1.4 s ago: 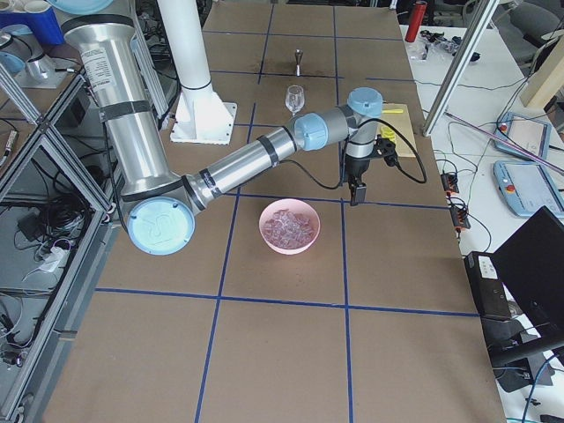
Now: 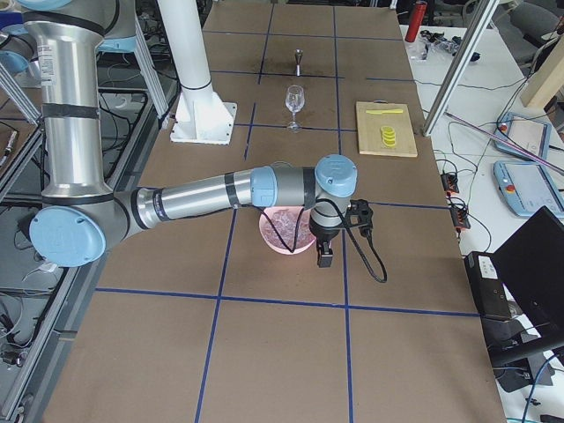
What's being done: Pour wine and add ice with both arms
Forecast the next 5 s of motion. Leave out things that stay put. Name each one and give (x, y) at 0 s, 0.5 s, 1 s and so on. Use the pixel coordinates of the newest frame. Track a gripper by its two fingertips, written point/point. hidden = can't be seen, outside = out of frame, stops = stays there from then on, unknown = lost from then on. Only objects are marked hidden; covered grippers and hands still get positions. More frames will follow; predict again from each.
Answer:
robot's right gripper: (317, 233)/(320, 263) (311, 242)/(312, 273) (304, 264)/(301, 296) (306, 284)/(304, 318) (309, 282)/(308, 316) stops

